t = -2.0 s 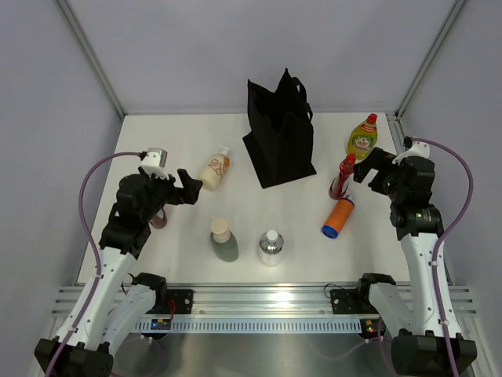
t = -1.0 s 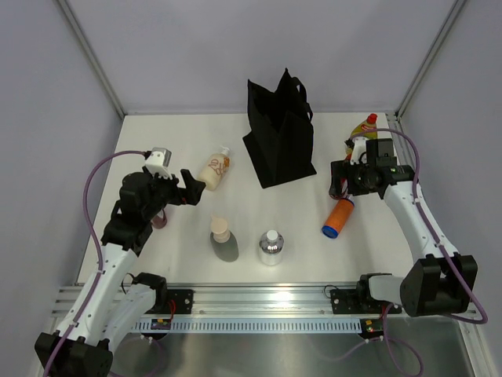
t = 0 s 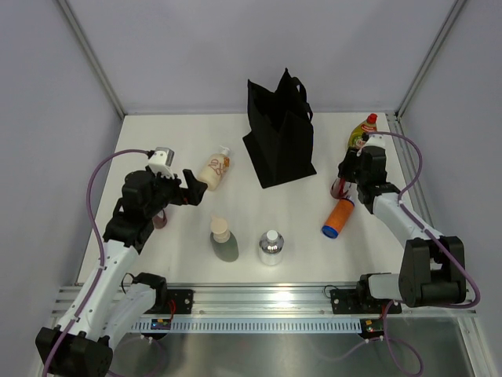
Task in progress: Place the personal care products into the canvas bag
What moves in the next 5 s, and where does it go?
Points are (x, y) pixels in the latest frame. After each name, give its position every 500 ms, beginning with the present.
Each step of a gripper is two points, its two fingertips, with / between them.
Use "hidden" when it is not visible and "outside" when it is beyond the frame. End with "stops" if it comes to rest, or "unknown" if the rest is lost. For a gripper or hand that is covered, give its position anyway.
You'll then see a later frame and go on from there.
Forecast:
red dish soap bottle: (344, 179) (339, 173) (318, 117) (290, 84) (289, 105) hidden hidden (285, 133) stops
orange and blue bottle: (338, 217) (346, 222) (351, 226) (351, 226) (345, 223) (337, 218) (335, 216) (343, 220) (344, 221) (338, 218) (340, 218)
robot's left gripper: (181, 180)/(206, 184) (182, 180)/(207, 184) (187, 177)/(210, 183) (187, 180)/(210, 186) (190, 183)/(212, 189) (189, 188)/(211, 194) (190, 189)/(212, 195) (189, 195)/(213, 198) (204, 225)/(229, 229) (203, 241)/(233, 239) (211, 235)/(240, 230)
robot's right gripper: (342, 166)/(353, 168) (335, 163)/(346, 161) (320, 111)/(329, 105) (288, 73)/(297, 68) (289, 102)/(297, 96) (283, 108)/(291, 101) (280, 114)/(298, 101) (283, 97)/(302, 82) (305, 186)/(313, 158) (309, 196)/(319, 172) (309, 196)/(318, 173)

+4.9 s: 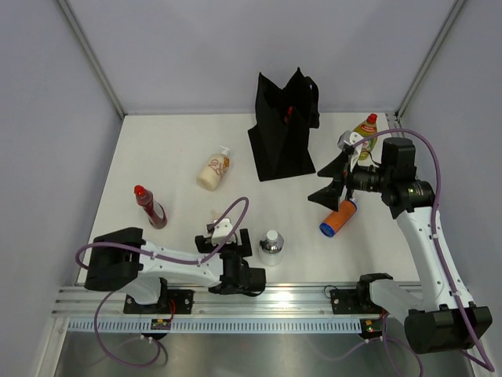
grey-green pump bottle: (224, 242) (224, 242) (224, 233) (222, 210) (262, 118) (280, 84) (281, 88) hidden hidden (275, 128) (275, 128)
robot's left gripper: (211, 236)/(240, 231) (220, 233)/(247, 227) (222, 233)/(243, 231) (216, 208)/(237, 211) (250, 108)/(273, 110) (277, 88)/(297, 91) (271, 92)/(290, 96) (274, 95)/(293, 101) (274, 92)/(298, 99) (265, 82)/(291, 90) (205, 146)/(232, 155)
robot's right gripper: (309, 196)/(318, 173) (309, 197)/(317, 175) (309, 198)/(317, 176) (309, 199)/(316, 177) (310, 198)/(319, 177) (311, 197)/(320, 177) (310, 198)/(318, 179) (310, 198)/(318, 179) (310, 198)/(318, 180) (313, 195)/(320, 173) (296, 122)/(307, 95)

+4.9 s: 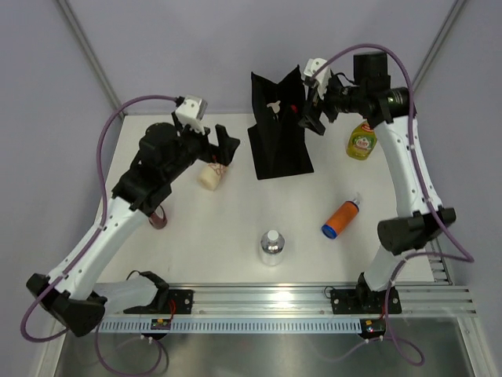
red dish soap bottle: (290, 130) hidden hidden hidden hidden (293, 144) stops
grey-green pump bottle: (275, 128) (275, 128) (273, 133) (274, 138) stops
yellow dish soap bottle: (362, 139) (362, 139) (362, 139) (362, 139) (362, 139) (362, 139) (362, 139) (362, 139) (357, 140) (352, 125) (312, 88)
robot's left gripper: (211, 130)/(239, 140) (196, 185)/(221, 192) (197, 192)/(222, 198) (197, 194)/(222, 200) (198, 195)/(223, 202) (197, 195)/(221, 204) (197, 197)/(222, 206) (203, 199)/(227, 205) stops
robot's right gripper: (298, 124)/(309, 95) (286, 129)/(296, 105) (291, 127)/(292, 124) (294, 139)/(294, 138) (308, 119)/(321, 94) (368, 143)/(392, 139) (371, 141)/(387, 126) (361, 148)/(371, 134) (359, 142)/(363, 136) (357, 136)/(362, 132) (311, 87)/(317, 79)

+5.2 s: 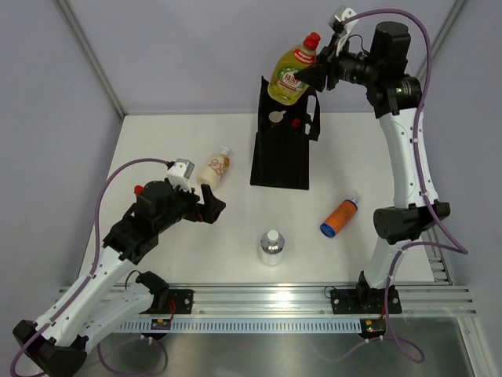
yellow dish soap bottle: (292, 72) (294, 97) (285, 92) (281, 101) (282, 107) hidden (293, 135) stops
cream pump bottle: (214, 170) (214, 170) (214, 170) (214, 170) (214, 170) (214, 170) (214, 170) (215, 170) (216, 170) (212, 157) (259, 89)
robot's left gripper: (200, 197)/(224, 203) (201, 199)/(225, 204) (202, 199)/(226, 204) (202, 199)/(227, 205) (202, 198)/(227, 205) (201, 185)/(227, 191) (196, 164)/(220, 173) (205, 168)/(224, 176) (205, 171)/(224, 177) (205, 162)/(225, 164) (240, 96)/(258, 98)
robot's right gripper: (297, 74)/(303, 66) (294, 100)/(300, 94) (283, 93)/(290, 86) (279, 115)/(285, 109) (287, 123)/(294, 117) (279, 130)/(295, 116) (317, 102)/(334, 81) (327, 158)/(340, 144) (327, 162)/(338, 145) (305, 173)/(313, 156) (322, 150)/(340, 138)

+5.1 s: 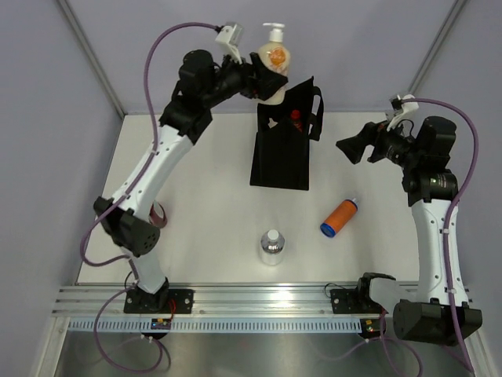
cream pump bottle: (273, 69) (291, 88) (292, 104) (292, 105) (290, 101) (299, 116) hidden hidden hidden hidden hidden
orange and blue bottle: (339, 218) (339, 218) (339, 218) (339, 218) (339, 218) (339, 218) (339, 218) (339, 218) (339, 218) (335, 202) (317, 141)
robot's left gripper: (266, 71)/(284, 76) (284, 93)/(303, 98) (283, 109)/(299, 118) (283, 109)/(300, 118) (280, 103)/(298, 111) (280, 97)/(300, 105) (273, 97)/(294, 107) (207, 139)/(232, 155) (191, 191)/(216, 201) (190, 195)/(214, 204) (189, 198)/(212, 206)
robot's right gripper: (337, 143)/(358, 135) (342, 150)/(362, 146) (342, 150)/(363, 146) (343, 151)/(363, 148) (343, 152)/(364, 148) (344, 152)/(364, 148) (341, 177)/(355, 154) (347, 238)/(337, 212) (346, 229)/(335, 207) (343, 229)/(339, 215) (310, 141)/(317, 124)

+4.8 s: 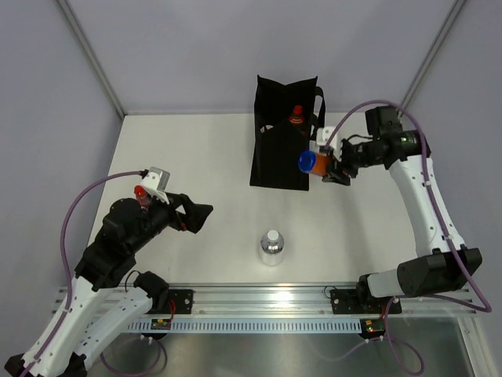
orange and blue bottle: (323, 166) (304, 127) (284, 107) (282, 108) (276, 120) (273, 128) stops
dark red dish soap bottle: (151, 209) (151, 209) (151, 209) (151, 209) (151, 209) (151, 209) (151, 209) (154, 208) (178, 189) (255, 117) (284, 87)
robot's left gripper: (188, 197)/(212, 205) (190, 199)/(213, 206) (191, 200)/(215, 207) (182, 208)/(206, 214) (168, 215)/(194, 212) (156, 228)/(181, 212) (148, 221)/(173, 205) (142, 203)/(156, 194) (170, 188)/(183, 182) (255, 90)/(268, 91) (282, 80)/(295, 81)
robot's right gripper: (322, 178)/(324, 160) (278, 71)/(290, 63) (279, 122)/(290, 115) (282, 123)/(293, 114) (279, 128)/(296, 113) (287, 102)/(307, 79) (301, 159)/(314, 140) (310, 174)/(322, 157) (312, 178)/(324, 162) (321, 175)/(334, 159) (328, 178)/(342, 162)

